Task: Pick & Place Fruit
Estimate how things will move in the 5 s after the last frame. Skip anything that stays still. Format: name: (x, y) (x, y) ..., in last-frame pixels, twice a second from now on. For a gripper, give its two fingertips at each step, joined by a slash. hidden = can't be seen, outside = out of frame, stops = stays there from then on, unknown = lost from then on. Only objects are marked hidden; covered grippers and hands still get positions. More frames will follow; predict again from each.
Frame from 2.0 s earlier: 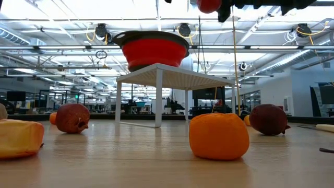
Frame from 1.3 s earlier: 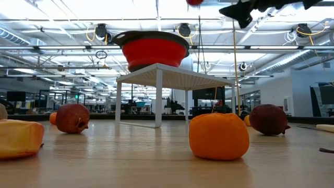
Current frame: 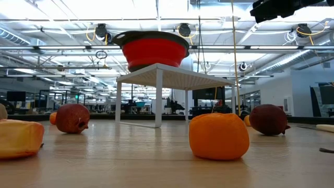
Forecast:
red apple: hidden hidden hidden hidden (175, 6) (165, 20) (152, 20) (155, 26) (157, 32) hidden hidden
robot's left gripper: outside outside outside outside (176, 0)/outside (167, 24)/(173, 15) (152, 23)/(159, 15) (158, 31)/(165, 23) (158, 42)/(166, 34) (158, 51)/(167, 44) (161, 58)/(170, 51)
robot's right gripper: (251, 13)/(250, 13) (250, 13)/(250, 13) (250, 13)/(250, 13) (256, 14)/(256, 14) outside (267, 4)/(267, 4) (267, 11)/(267, 11) (269, 13)/(269, 13) (267, 17)/(267, 17) stops

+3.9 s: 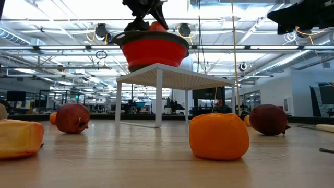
robot's left gripper: (159, 39)/(166, 31) (159, 50)/(167, 43) (160, 57)/(169, 50) (160, 58)/(171, 50) (156, 43)/(167, 32) outside outside outside outside (40, 13)/(46, 11) outside/(7, 56)
robot's right gripper: (267, 17)/(267, 17) (267, 17)/(267, 17) (266, 18)/(266, 18) (266, 17)/(266, 17) (266, 14)/(266, 14) (266, 13)/(266, 13) (267, 13)/(267, 13) (267, 14)/(267, 14) (263, 32)/(263, 32) (262, 37)/(262, 37) (262, 38)/(262, 38)

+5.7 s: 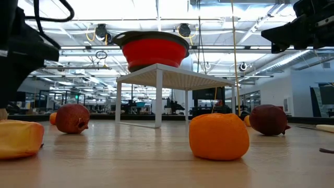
brown kiwi: (0, 116) hidden hidden (15, 96) (66, 36) hidden hidden hidden hidden hidden hidden
robot's left gripper: outside outside outside outside/(19, 105) (83, 30)/(96, 14) outside outside outside outside outside outside

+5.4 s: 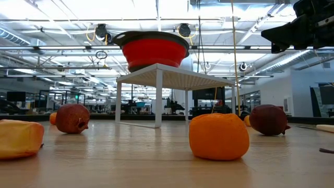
brown kiwi: hidden hidden hidden hidden (152, 12) (153, 23) (153, 34) hidden hidden hidden hidden
robot's left gripper: outside outside outside outside (148, 13)/(156, 9) (151, 23)/(158, 14) (153, 42)/(161, 33) (149, 46)/(158, 38) (148, 53)/(158, 46) stops
robot's right gripper: (262, 34)/(262, 34) (262, 34)/(262, 34) (261, 34)/(261, 34) (257, 38)/(257, 38) (257, 39)/(257, 39) stops

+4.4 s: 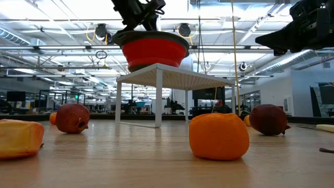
robot's left gripper: (149, 52)/(158, 45) (149, 52)/(159, 45) (148, 53)/(161, 43) (143, 36)/(155, 24) outside outside outside (95, 19)/(95, 19) (85, 49)/(85, 49) (88, 61)/(82, 60) (86, 84)/(66, 86)

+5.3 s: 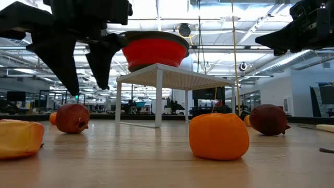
red pomegranate: (73, 119) (73, 119) (73, 119) (73, 119) (74, 118) (85, 88) hidden hidden hidden hidden hidden
robot's left gripper: (102, 92)/(74, 97) (89, 109)/(54, 115) (92, 123)/(56, 131) (92, 124)/(57, 132) (86, 125)/(64, 131) (92, 101)/(72, 103) (118, 46)/(106, 29) outside outside outside outside

